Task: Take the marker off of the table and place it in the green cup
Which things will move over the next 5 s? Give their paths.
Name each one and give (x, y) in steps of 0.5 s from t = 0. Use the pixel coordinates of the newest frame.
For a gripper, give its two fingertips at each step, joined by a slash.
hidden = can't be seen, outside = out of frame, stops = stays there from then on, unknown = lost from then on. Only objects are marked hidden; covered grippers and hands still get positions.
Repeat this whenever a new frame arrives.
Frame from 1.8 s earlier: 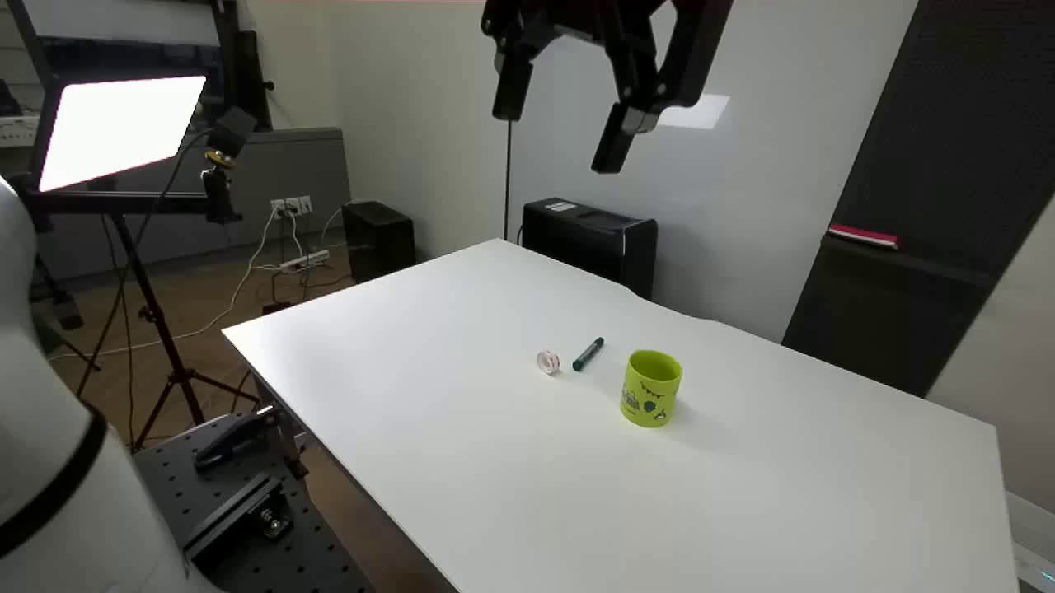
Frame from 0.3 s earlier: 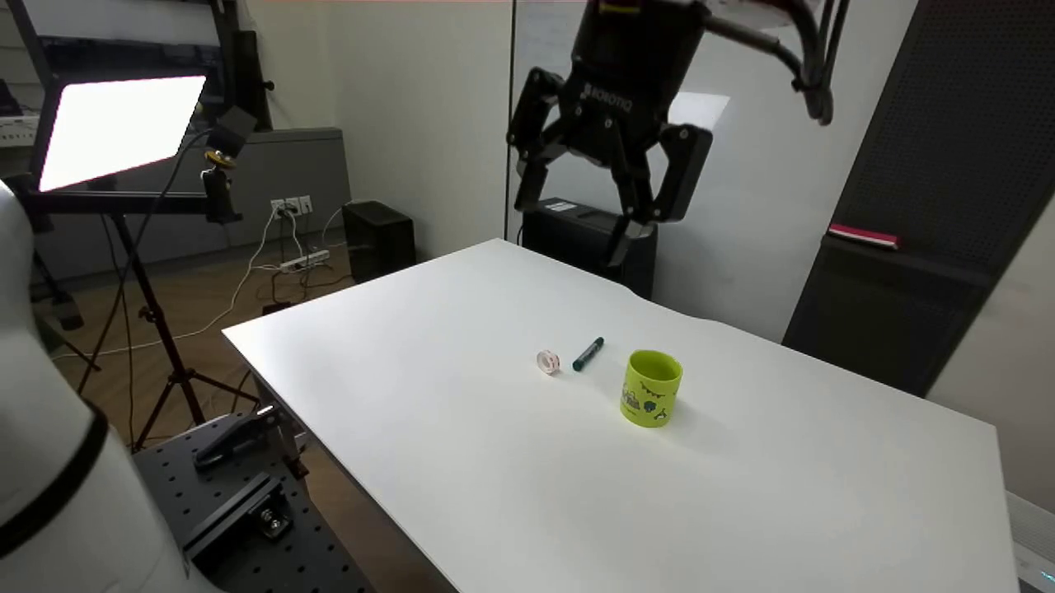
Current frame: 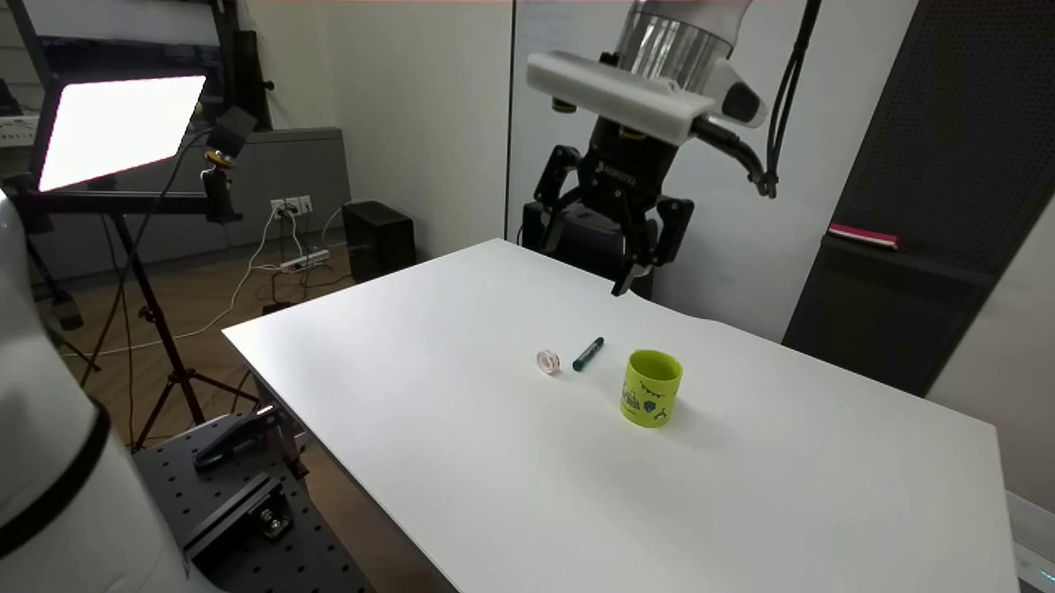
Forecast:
teal marker: (588, 354) (588, 354) (588, 354) (588, 354) (588, 354) (588, 354) (588, 354) (588, 354) (588, 354) (593, 352) (615, 342)
gripper: (617, 291)/(551, 251) (617, 306)/(564, 275) (618, 308)/(571, 284) (620, 310)/(574, 287) (617, 321)/(572, 299) (614, 343)/(570, 323) (614, 357)/(575, 336) (617, 366)/(580, 347) (608, 367)/(572, 350) (599, 371)/(580, 363) (609, 363)/(600, 358)

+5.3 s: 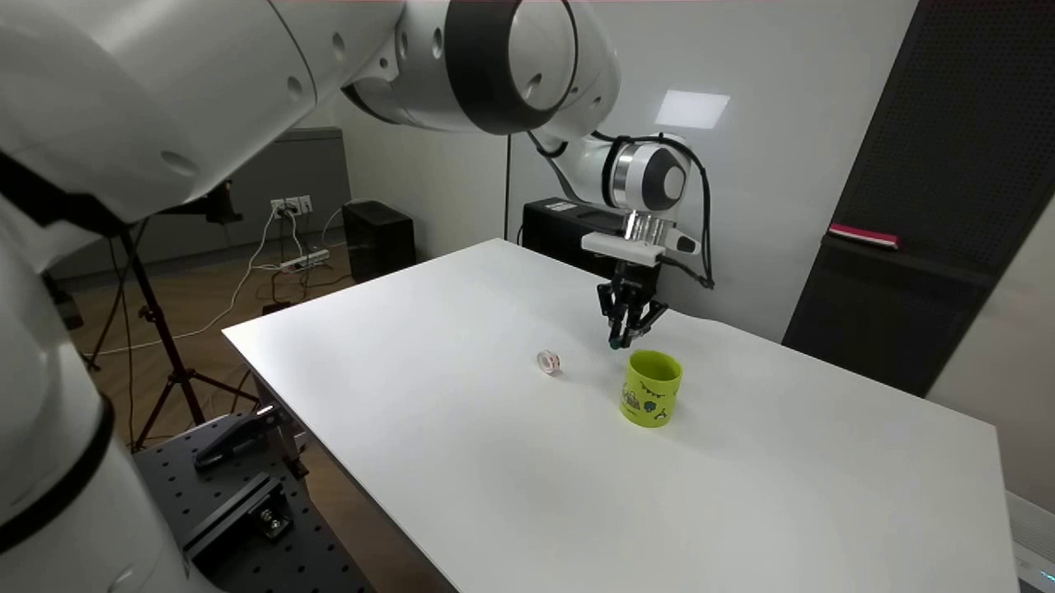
teal marker: (626, 336) (646, 315) (649, 292) (641, 293) (640, 318) (632, 337) (644, 344) (649, 347) (648, 346) (650, 356) (656, 384)
gripper: (624, 347)/(614, 343) (639, 325)/(629, 321) (639, 297)/(630, 292) (629, 295)/(623, 288) (621, 317)/(617, 308) (611, 334)/(609, 325) (623, 342)/(622, 332) (630, 346)/(630, 336) (626, 340)/(626, 331) (634, 346)/(634, 318) (643, 341)/(630, 303)

